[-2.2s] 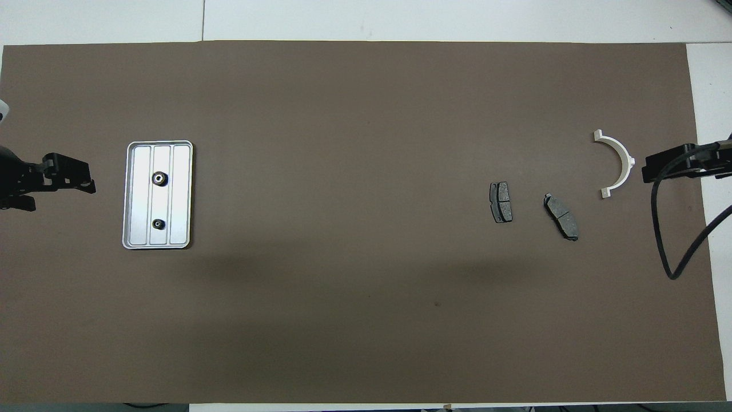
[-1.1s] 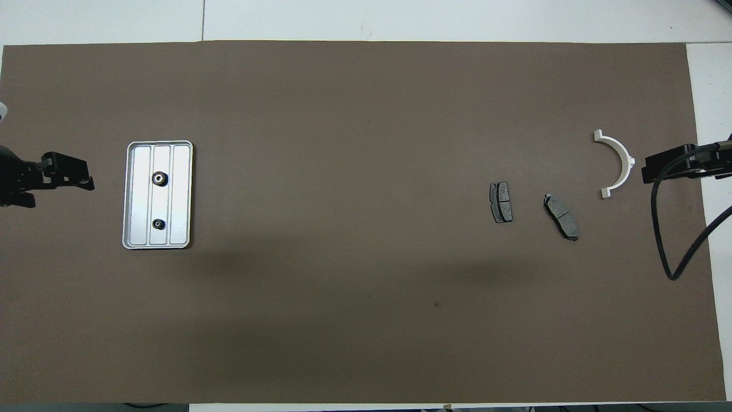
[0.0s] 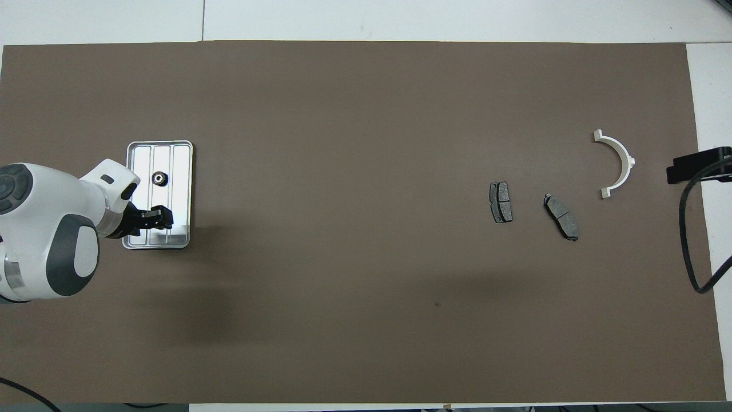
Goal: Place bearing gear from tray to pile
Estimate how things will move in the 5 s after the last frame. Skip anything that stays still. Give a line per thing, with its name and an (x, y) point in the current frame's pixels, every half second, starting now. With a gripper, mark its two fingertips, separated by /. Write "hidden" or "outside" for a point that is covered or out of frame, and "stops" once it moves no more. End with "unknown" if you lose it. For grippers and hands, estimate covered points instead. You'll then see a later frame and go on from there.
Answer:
small black bearing gear: (159, 224) (159, 224) (159, 224) (159, 224) (175, 205) hidden hidden hidden (335, 204) stops
robot's left gripper: (165, 222)/(135, 229) (168, 220)/(143, 225) (168, 219)/(146, 223) (164, 219)/(154, 221) (194, 190)/(184, 195) (308, 174)/(300, 180) (335, 188)/(327, 194) (335, 196)/(327, 202) (338, 190)/(319, 205) (251, 164)/(213, 186) (157, 171)/(115, 186)
robot's right gripper: outside/(673, 175) outside/(679, 176) outside/(679, 176) outside/(684, 178) outside/(680, 179) outside/(680, 179) outside/(666, 187) (707, 197)/(637, 205) (702, 199)/(633, 210) (682, 196)/(614, 205) (578, 178)/(517, 184)

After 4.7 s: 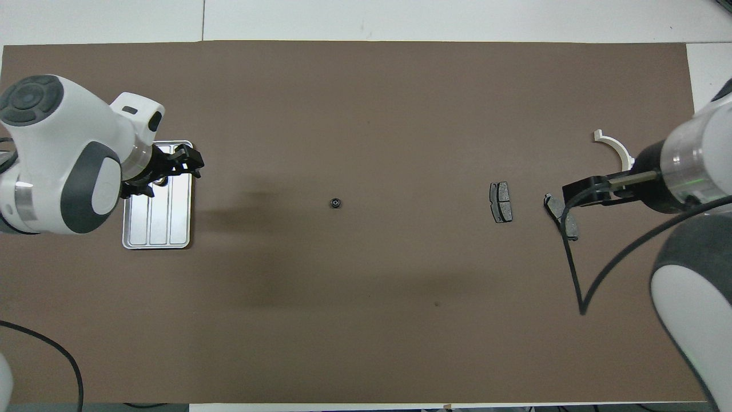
robot's left gripper: (192, 172)/(149, 190) (157, 173)/(119, 186) (158, 172)/(125, 182) (157, 168)/(124, 177) (167, 167)/(139, 176) (170, 170)/(143, 179) (166, 170)/(150, 176) (161, 172)/(147, 177) (150, 169)/(135, 174) stops
robot's right gripper: (638, 191)/(572, 199) (542, 173)/(486, 179) (475, 172)/(425, 177) (409, 194)/(363, 197) (375, 181)/(331, 184) (362, 181)/(320, 185) (352, 181)/(311, 185) (353, 185)/(315, 187) (359, 191)/(321, 192) (358, 195)/(319, 194) (355, 200)/(321, 198)

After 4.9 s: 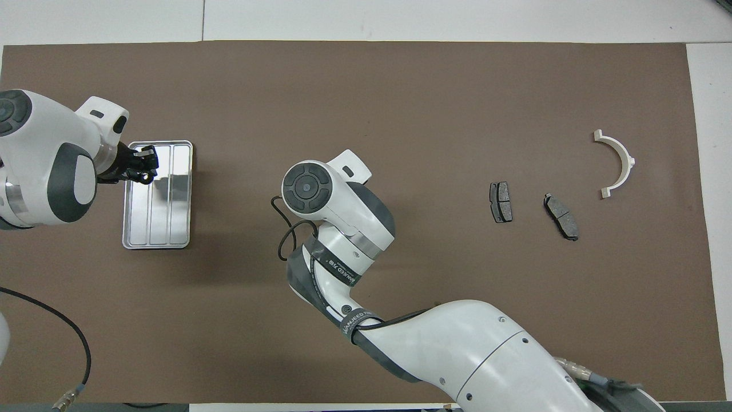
large black bearing gear: (146, 176) (146, 176) (146, 176) (146, 176) (146, 176) (143, 175) (151, 168) (234, 163) hidden hidden (340, 187)
robot's left gripper: (150, 170)/(135, 176) (150, 170)/(135, 175) (150, 170)/(135, 175) (149, 170)/(135, 175) (149, 169)/(135, 175) (148, 168)/(134, 174) (161, 159)/(146, 166) (229, 155)/(216, 164) (332, 173)/(321, 183) (341, 178)/(331, 187) (339, 172)/(315, 192)
robot's right gripper: (355, 200)/(320, 198) (352, 200)/(324, 199) (349, 201)/(325, 199) (348, 202)/(324, 201) (339, 203)/(329, 203) (349, 196)/(339, 196) (363, 183)/(353, 183) (427, 149)/(416, 149) (472, 133)/(460, 134) (524, 126)/(513, 127) (519, 131)/(509, 132)

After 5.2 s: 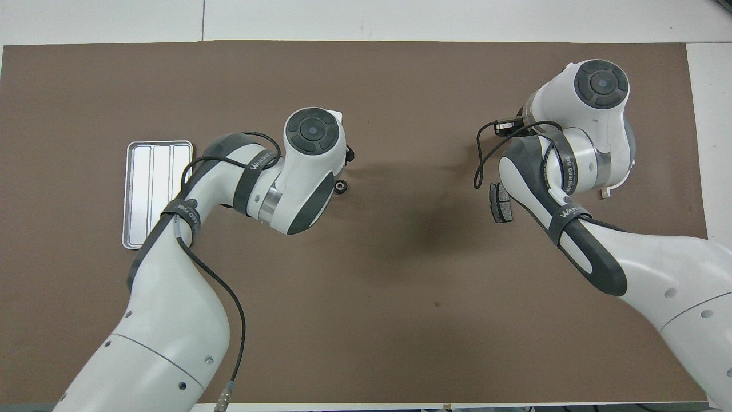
robot's left gripper: (305, 152)/(274, 180) (111, 155)/(57, 183) (87, 178)/(29, 203) (79, 176)/(21, 199) (77, 178)/(18, 198) (84, 181)/(26, 200) (86, 179)/(27, 198) stops
robot's right gripper: (520, 132)/(510, 133) (522, 136)/(512, 137) (527, 136)/(503, 138) (518, 129)/(476, 132) (441, 159)/(400, 152) (381, 177)/(340, 170) (366, 186)/(327, 182) (365, 186)/(326, 183) (363, 188)/(325, 185) (362, 189)/(327, 187) (356, 189)/(335, 188)

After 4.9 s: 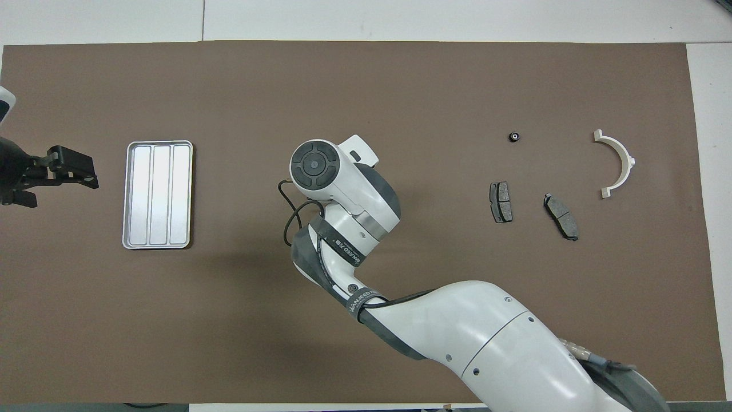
robot's right gripper: (357, 189)/(332, 188) (353, 188)/(339, 187) (360, 184)/(345, 182) (419, 138)/(403, 138) (486, 113)/(470, 115) (543, 114)/(527, 118) (559, 124)/(544, 127) (560, 133)/(546, 136) (557, 138)/(542, 140) (556, 139)/(541, 141) (564, 136)/(535, 142)

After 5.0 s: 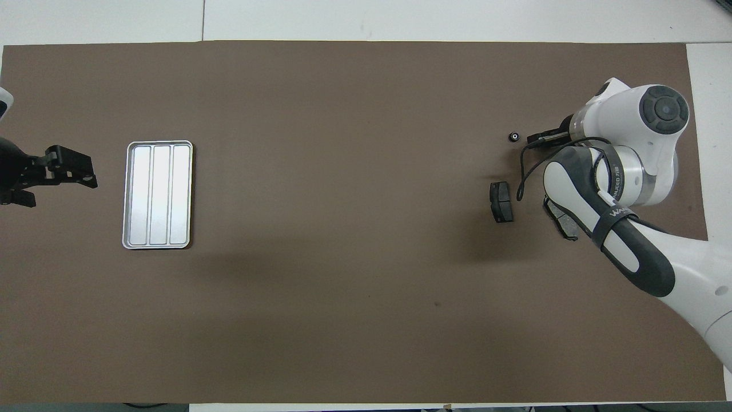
robot's right gripper: (565, 136)/(534, 142) (570, 124)/(530, 133) (616, 94)/(568, 104) (646, 91)/(592, 101) (694, 104)/(632, 113) (710, 112)/(646, 120) (727, 127)/(663, 133) outside/(690, 151) outside/(724, 202) outside outside

